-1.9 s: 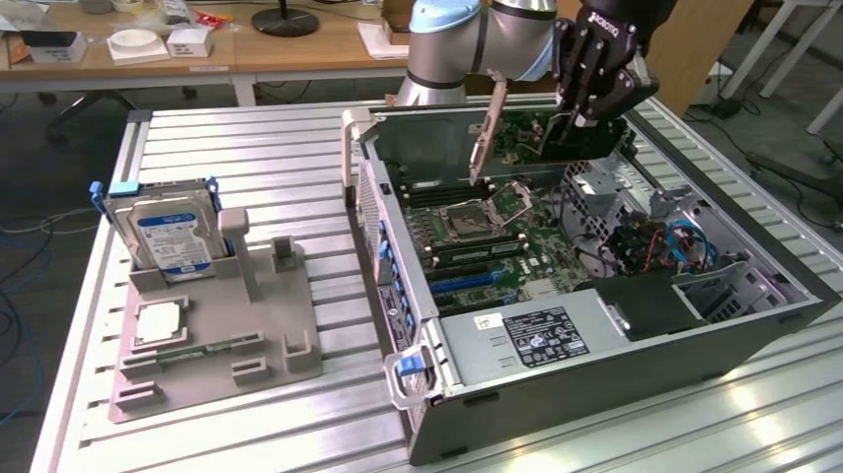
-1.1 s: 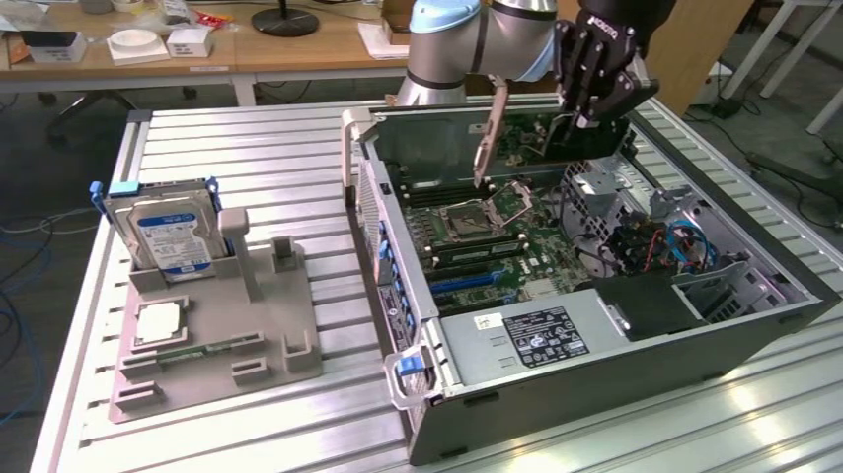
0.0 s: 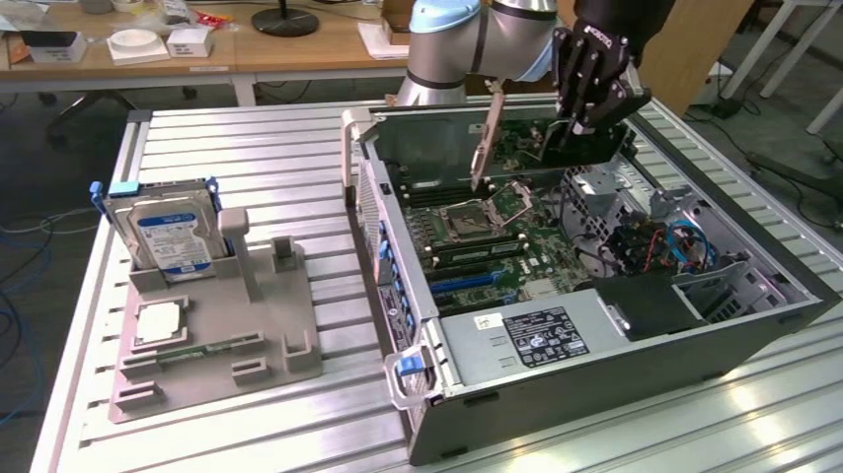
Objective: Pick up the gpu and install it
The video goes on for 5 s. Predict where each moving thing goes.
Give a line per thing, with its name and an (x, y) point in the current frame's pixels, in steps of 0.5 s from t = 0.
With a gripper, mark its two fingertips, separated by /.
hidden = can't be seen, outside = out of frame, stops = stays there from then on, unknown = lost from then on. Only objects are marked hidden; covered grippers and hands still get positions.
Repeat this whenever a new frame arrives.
green graphics card with black fan: (548, 142) (546, 147) (544, 151) (543, 156) (539, 161) (537, 164) (535, 166) (532, 169) (528, 172) (524, 175) (519, 179)
gripper: (559, 143)/(566, 152) (557, 147)/(564, 156) (555, 152)/(562, 162) (554, 157)/(560, 166) (550, 161)/(556, 170) (549, 163)/(555, 173) (548, 166)/(554, 176) (543, 170)/(549, 180) (539, 172)/(545, 182) (536, 174)/(541, 183) (531, 178)/(537, 187)

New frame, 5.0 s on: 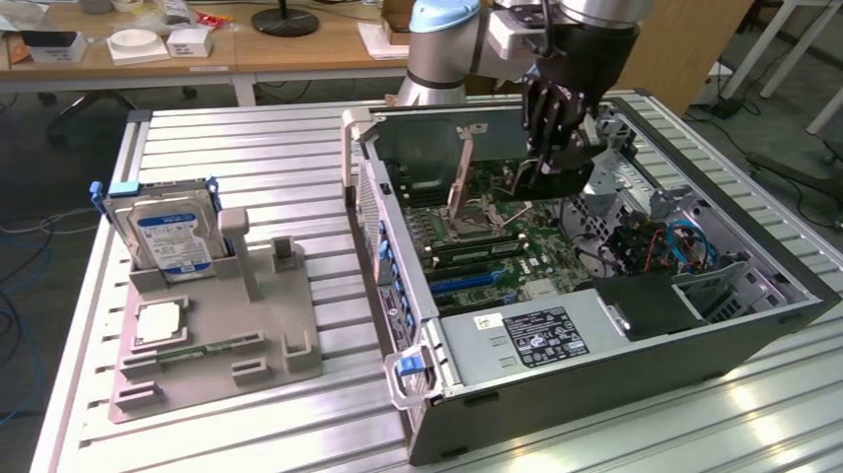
green graphics card with black fan: (519, 179) (515, 184) (513, 189) (511, 192) (508, 195) (504, 198) (501, 201) (499, 204) (498, 206) (495, 210) (492, 213)
gripper: (531, 178)/(537, 187) (527, 184)/(533, 194) (527, 187)/(532, 196) (525, 190)/(531, 200) (522, 192)/(527, 202) (515, 196)/(521, 205) (512, 199)/(518, 209) (512, 202)/(518, 212) (511, 205)/(517, 214) (506, 209)/(511, 219) (502, 212)/(508, 222)

